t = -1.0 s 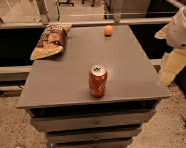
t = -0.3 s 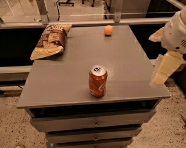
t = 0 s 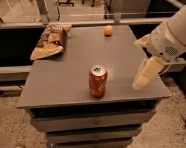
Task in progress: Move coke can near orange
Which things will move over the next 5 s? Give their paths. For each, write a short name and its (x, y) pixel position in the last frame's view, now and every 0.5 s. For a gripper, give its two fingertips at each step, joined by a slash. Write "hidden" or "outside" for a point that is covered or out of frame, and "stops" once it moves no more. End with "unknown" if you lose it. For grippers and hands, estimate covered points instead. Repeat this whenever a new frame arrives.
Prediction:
red coke can: (98, 81) (98, 81) (98, 81) (98, 81) (97, 81) (105, 73) (113, 65) (113, 61) (115, 57) (125, 42) (135, 27)
robot gripper: (136, 88)/(135, 43) (119, 91)/(120, 50) (108, 95)/(110, 56) (100, 91)/(104, 63) (92, 87)/(99, 70) (100, 78)/(107, 63) (108, 69)/(114, 55) (108, 65)/(115, 50) (109, 61)/(116, 47) (119, 45)/(127, 33) (129, 29)/(136, 20)

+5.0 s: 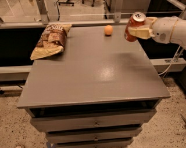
red coke can: (135, 27) (134, 21) (130, 20) (127, 21) (126, 23) (124, 24) (123, 25) (122, 27) (121, 28) stops
robot gripper: (129, 29)/(136, 20) (128, 23)/(135, 15) (125, 21)/(131, 14) (122, 22)/(128, 15) (121, 23)/(127, 16) (119, 24)/(125, 18) (117, 26)/(123, 19) (114, 29)/(121, 19) (112, 31)/(119, 19) (129, 24)/(139, 14) (146, 17)/(158, 10)

